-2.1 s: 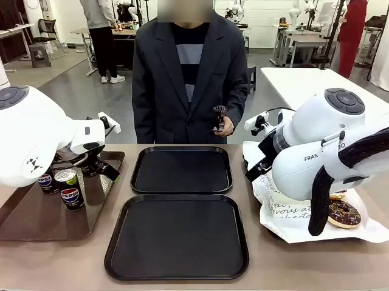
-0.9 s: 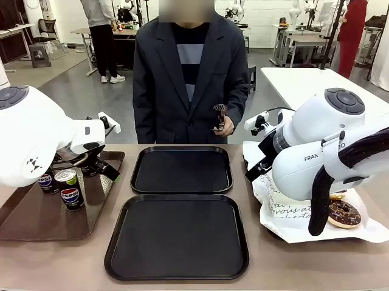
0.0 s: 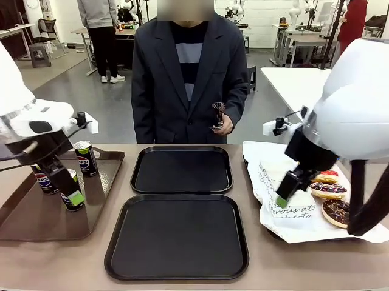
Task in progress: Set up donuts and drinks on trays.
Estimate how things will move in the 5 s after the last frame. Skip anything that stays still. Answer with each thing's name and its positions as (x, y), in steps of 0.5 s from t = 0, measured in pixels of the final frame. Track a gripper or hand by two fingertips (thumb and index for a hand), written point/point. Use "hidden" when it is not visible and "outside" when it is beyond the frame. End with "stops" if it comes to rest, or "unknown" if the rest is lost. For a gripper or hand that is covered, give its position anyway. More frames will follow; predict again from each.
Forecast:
yellow frosted donut: hidden hidden (314, 166) (314, 166) (314, 166) (314, 166) (313, 166) (310, 160) (301, 140) (289, 130) (268, 123)
white paper donut holder: (280, 170) (280, 170) (280, 170) (280, 170) (280, 170) (280, 170) (280, 170) (280, 170) (280, 170) (272, 168) (234, 157)
metal tongs: (218, 115) (217, 115) (216, 116) (227, 117) (265, 120) (324, 136) (329, 143) (325, 142) (304, 132) (287, 127) (272, 122)
hand on the left: outside outside outside outside outside outside outside outside (198, 127)/(200, 133) (245, 148)/(250, 155) (214, 142)/(217, 150)
hand on the right: (222, 117)/(216, 131) (222, 116)/(215, 131) (221, 117)/(215, 131) (232, 117)/(226, 130) (265, 117)/(266, 129) (314, 127)/(328, 134) (324, 135)/(339, 140) (321, 136)/(334, 140) (299, 129)/(311, 131) (281, 123)/(290, 128) (271, 117)/(275, 126)
robot's left gripper: (81, 203)/(67, 186) (79, 203)/(65, 186) (55, 148)/(52, 158) outside/(9, 153) outside outside outside outside outside (47, 145)/(24, 156) (57, 162)/(23, 163)
robot's right gripper: (297, 188)/(276, 203) (299, 187)/(279, 196) (352, 164)/(355, 146) (387, 167)/outside (387, 177)/outside outside stops

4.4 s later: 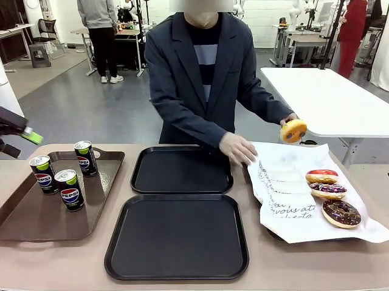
Pepsi can: (70, 190) (70, 190) (70, 190) (70, 190) (70, 190) (70, 190) (70, 190) (70, 190) (70, 190) (69, 190) (61, 183)
yellow frosted donut: (293, 131) (272, 124) (251, 118) (187, 124) (180, 132) (193, 150) (210, 171) stops
white paper donut holder: (280, 170) (242, 159) (204, 148) (180, 144) (180, 142) (194, 159) (209, 178) stops
metal tongs: (290, 128) (275, 123) (260, 118) (211, 124) (208, 122) (226, 111) (232, 107) (222, 109) (214, 111) (207, 109) (215, 113)
hand on the left: (252, 149)/(257, 156) (220, 143)/(224, 151) (189, 136)/(191, 146) (168, 132)/(167, 142) (168, 130)/(167, 140) (181, 147)/(180, 157) (191, 158)/(189, 167) (169, 126)/(165, 131) outside outside outside
hand on the right: (283, 124)/(293, 128) (273, 118)/(278, 126) (263, 112)/(263, 124) (219, 119)/(222, 128) (213, 118)/(218, 125) (230, 111)/(234, 122) (234, 108)/(238, 120) (225, 110)/(228, 123) (212, 110)/(214, 124) (207, 110)/(207, 124) (215, 113)/(216, 126)
robot's left gripper: (36, 141)/(19, 154) (53, 166)/(20, 167) (66, 159)/(32, 161) (66, 160)/(33, 162) (75, 169)/(43, 169) (80, 174)/(48, 173) (81, 183)/(49, 183) (83, 183)/(52, 183) (71, 188)/(69, 188) (71, 188)/(69, 188) (75, 182)/(54, 182)

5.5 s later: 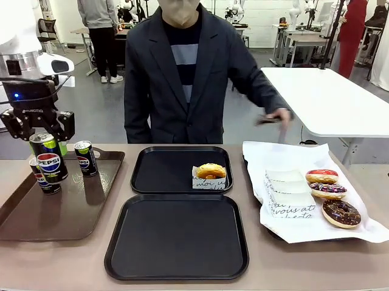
Pepsi can: (49, 158) (49, 159) (84, 157) (137, 156) (97, 170) (61, 177) (52, 180) (79, 171) (115, 160) (135, 162) (107, 176)
red frosted donut: (322, 177) (322, 177) (320, 175) (317, 162) (306, 146) (298, 132) (252, 111) (219, 111) (191, 117) (187, 127) (202, 144)
white paper donut holder: (284, 181) (284, 181) (284, 181) (284, 181) (284, 181) (272, 162) (214, 139) (193, 132) (184, 129) (189, 135) (203, 152)
metal tongs: (272, 123) (319, 143) (336, 152) (329, 147) (313, 135) (304, 126) (271, 110) (247, 108) (226, 109) (231, 104) (250, 97)
hand on the left: outside outside (174, 126)/(173, 133) (207, 132)/(211, 138) (254, 158)/(260, 167) (257, 146)/(261, 159) (200, 127)/(203, 138) (180, 121)/(182, 131) (172, 119)/(173, 127) (176, 126)/(178, 133) (189, 143)/(191, 151)
hand on the right: (269, 116)/(283, 128) (316, 138)/(333, 146) (334, 145)/(349, 152) (325, 138)/(337, 143) (309, 128)/(321, 133) (305, 121)/(313, 129) (278, 109)/(282, 118) (253, 106)/(255, 115) (229, 106)/(230, 113) (231, 103)/(234, 112) (244, 99)/(249, 112)
robot's left gripper: (63, 153)/(40, 152) (63, 156)/(40, 154) (78, 156)/(56, 154) (146, 154)/(130, 149) (135, 165)/(118, 161) (63, 177)/(46, 169) (65, 179)/(48, 170) (97, 163)/(81, 156) (127, 156)/(112, 150) (147, 161)/(134, 155) (135, 175)/(121, 172)

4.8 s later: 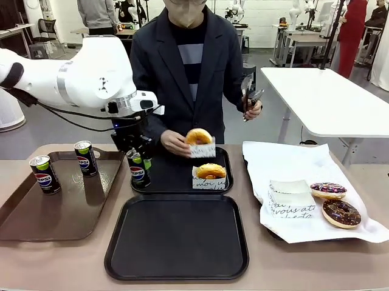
Pepsi can: (139, 169) (59, 186) (86, 178) (113, 169) (140, 161) (143, 170) stops
red frosted donut: (199, 139) (208, 150) stops
dark donut with pink and white sprinkles: (328, 191) (328, 191) (328, 191) (328, 191) (328, 191) (328, 191) (328, 191) (326, 191) (316, 172) (305, 148) (294, 129)
white paper donut holder: (201, 147) (208, 158) stops
metal tongs: (250, 99) (250, 95) (245, 95) (240, 96) (236, 97) (280, 124) (331, 153) (335, 168) (319, 158) (302, 142) (286, 129)
hand on the left: (187, 140)/(190, 147) (193, 147)/(192, 157) outside outside outside outside outside outside outside outside (194, 126)/(197, 135)
hand on the right: (244, 100)/(249, 113) (243, 96)/(248, 110) (238, 98)/(243, 111) (234, 100)/(238, 112) (229, 102)/(233, 113) (276, 119)/(289, 129) (323, 148)/(340, 154) (330, 158)/(346, 165) (314, 149)/(329, 155) (295, 136)/(308, 139) (279, 125)/(290, 129)
robot's left gripper: (148, 167)/(135, 163) (77, 181)/(62, 177) (71, 189)/(56, 183) (79, 186)/(65, 181) (148, 162)/(134, 156) (154, 170)/(142, 163) (153, 173)/(140, 166) (155, 161)/(135, 150) (129, 162)/(105, 152) (90, 181)/(63, 172) (92, 181)/(66, 171)

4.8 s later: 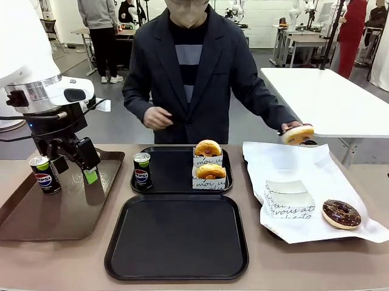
dark donut with pink and white sprinkles: (298, 134) (287, 121) (278, 113) (266, 106) (242, 103) (210, 109) (179, 115) (193, 140) (210, 172) (213, 235) (216, 239)
white paper donut holder: (286, 192) (286, 192) (283, 189) (255, 161) (213, 125) (196, 125) (179, 125) (195, 153) (215, 188) (214, 247) (214, 249)
metal tongs: (291, 132) (279, 125) (270, 120) (262, 117) (248, 113) (232, 111) (215, 109) (234, 106) (257, 102) (263, 106) (257, 107)
hand on the left: (171, 115)/(172, 123) (230, 143)/(235, 154) (266, 163)/(270, 176) (246, 145)/(244, 159) (205, 113)/(204, 125) (186, 114)/(185, 123) (167, 115)/(167, 122) (180, 136)/(180, 148) (195, 164)/(195, 182) (199, 221)/(196, 242) (199, 177)/(193, 196)
hand on the right: (284, 128)/(296, 130) (272, 121)/(282, 127) (263, 118)/(271, 126) (258, 117)/(263, 126) (249, 113)/(249, 122) (233, 109)/(233, 117) (218, 104)/(218, 112) (233, 104)/(235, 114) (251, 104)/(255, 116) (256, 106)/(259, 119) (250, 109)/(253, 121)
robot's left gripper: (91, 181)/(65, 172) (93, 180)/(66, 171) (53, 138)/(24, 132) (56, 135)/(28, 133) (55, 145)/(27, 145) (50, 168)/(22, 168) (50, 165)/(22, 162) (46, 165)/(18, 162) (51, 164)/(23, 161) (56, 164)/(28, 163) (57, 167)/(29, 166)

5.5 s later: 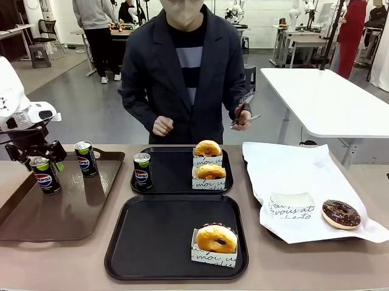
Pepsi can: (45, 175) (42, 175) (30, 178) (17, 181) (12, 184) (19, 180) (74, 187) (122, 195) (136, 202) (139, 200) (150, 199)
chocolate sprinkle donut: (341, 214) (341, 214) (341, 214) (341, 214) (341, 214) (342, 215) (341, 207) (335, 190) (308, 142) (295, 122) (291, 121)
white paper donut holder: (292, 206) (292, 206) (292, 206) (292, 206) (292, 206) (292, 206) (292, 206) (292, 206) (292, 206) (292, 204) (295, 196)
metal tongs: (243, 112) (229, 113) (229, 116) (229, 118) (291, 146) (316, 177) (320, 179) (317, 173) (292, 136) (278, 122) (275, 120)
hand on the left: (172, 124)/(169, 130) outside outside outside outside outside outside (173, 127)/(172, 132) (222, 136)/(225, 143) (277, 188)/(285, 199) (280, 189)/(283, 202)
hand on the right: (238, 112)/(239, 126) (223, 112)/(225, 126) (224, 111)/(227, 125) (226, 111)/(228, 124) (276, 127)/(283, 143) (295, 164)/(308, 175) (299, 165)/(311, 174) (297, 159)/(309, 166) (276, 131)/(286, 137) (264, 118)/(274, 126) (261, 117)/(271, 126)
robot's left gripper: (59, 170)/(34, 169) (57, 174)/(39, 174) (55, 173)/(38, 172) (32, 178)/(12, 175) (24, 181)/(4, 177) (28, 180)/(9, 176) (83, 190)/(67, 181) (133, 197)/(118, 186) (147, 208)/(134, 197) (148, 204)/(134, 194) (168, 201)/(153, 193)

